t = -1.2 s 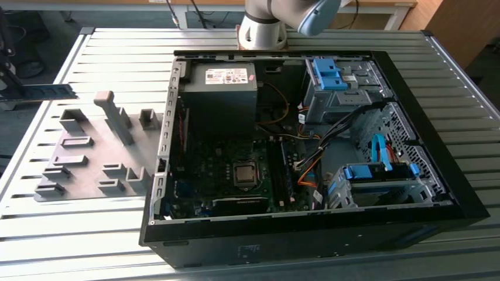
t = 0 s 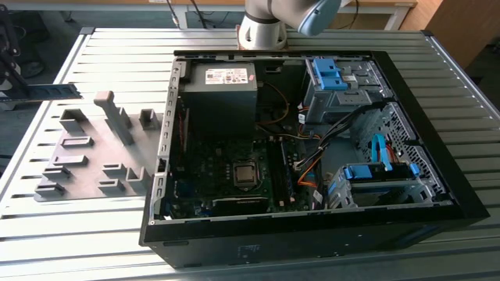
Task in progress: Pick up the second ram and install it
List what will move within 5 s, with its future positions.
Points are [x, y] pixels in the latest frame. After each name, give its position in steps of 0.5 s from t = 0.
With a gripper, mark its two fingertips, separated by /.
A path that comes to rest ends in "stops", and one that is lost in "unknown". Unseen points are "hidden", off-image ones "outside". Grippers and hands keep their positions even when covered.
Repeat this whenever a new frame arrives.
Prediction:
RAM stick: [23, 93] [25, 93] [27, 93] [29, 93] [30, 93] [32, 93] [33, 93] [35, 93] [37, 93] [39, 93] [41, 93]
gripper: [27, 97]/[26, 99] [30, 97]/[29, 99] [31, 97]/[30, 99] [32, 97]/[31, 99] [34, 97]/[33, 99] [36, 97]/[35, 99] [37, 97]/[36, 99] [39, 97]/[38, 99] [40, 97]/[39, 99] [42, 97]/[41, 99] [45, 97]/[44, 99]

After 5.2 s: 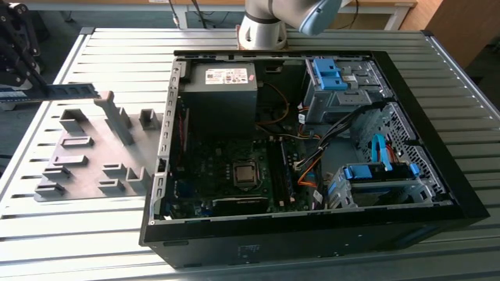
RAM stick: [42, 93] [44, 93] [46, 93] [48, 93] [50, 93] [53, 92] [55, 92] [59, 92] [62, 92] [65, 92] [69, 92]
gripper: [45, 97]/[44, 99] [48, 97]/[47, 99] [50, 97]/[49, 99] [52, 97]/[51, 99] [54, 96]/[53, 99] [56, 96]/[55, 98] [59, 96]/[58, 98] [63, 96]/[62, 98] [65, 96]/[65, 98] [68, 96]/[67, 98] [71, 96]/[70, 98]

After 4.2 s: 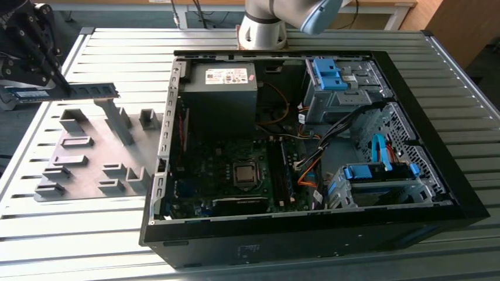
RAM stick: [63, 92] [67, 92] [70, 92] [73, 92] [74, 92] [76, 92] [78, 92] [82, 92] [85, 91] [88, 91] [91, 91]
gripper: [66, 96]/[66, 98] [69, 96]/[69, 98] [72, 96]/[71, 98] [75, 96]/[74, 98] [77, 96]/[76, 98] [78, 96]/[77, 98] [80, 96]/[79, 98] [83, 96]/[82, 98] [86, 96]/[85, 98] [89, 96]/[88, 98] [92, 96]/[92, 98]

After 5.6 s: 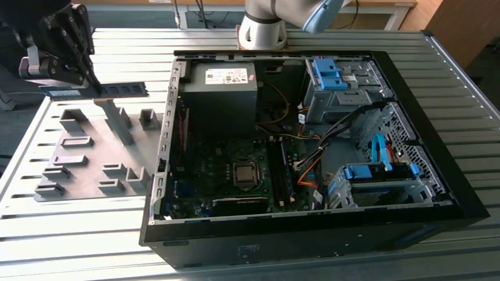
RAM stick: [96, 91] [99, 91] [102, 91] [106, 91] [109, 91] [112, 91] [115, 91] [119, 91] [122, 91] [126, 91] [129, 91]
gripper: [97, 95]/[96, 98] [100, 95]/[99, 97] [103, 95]/[102, 97] [106, 95]/[105, 97] [109, 95]/[108, 97] [112, 95]/[111, 97] [115, 95]/[115, 97] [118, 95]/[117, 97] [121, 95]/[120, 97] [124, 95]/[123, 97] [127, 95]/[127, 97]

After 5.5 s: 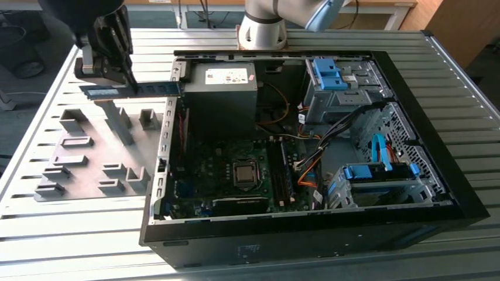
RAM stick: [133, 91] [136, 90] [139, 90] [142, 90] [145, 90] [147, 90] [149, 90] [152, 90] [154, 90] [157, 90] [159, 90]
gripper: [132, 95]/[131, 97] [135, 95]/[135, 97] [138, 95]/[138, 97] [141, 94]/[141, 96] [144, 94]/[143, 96] [146, 94]/[146, 96] [148, 94]/[148, 96] [151, 94]/[150, 96] [153, 94]/[153, 96] [156, 94]/[155, 96] [158, 94]/[158, 96]

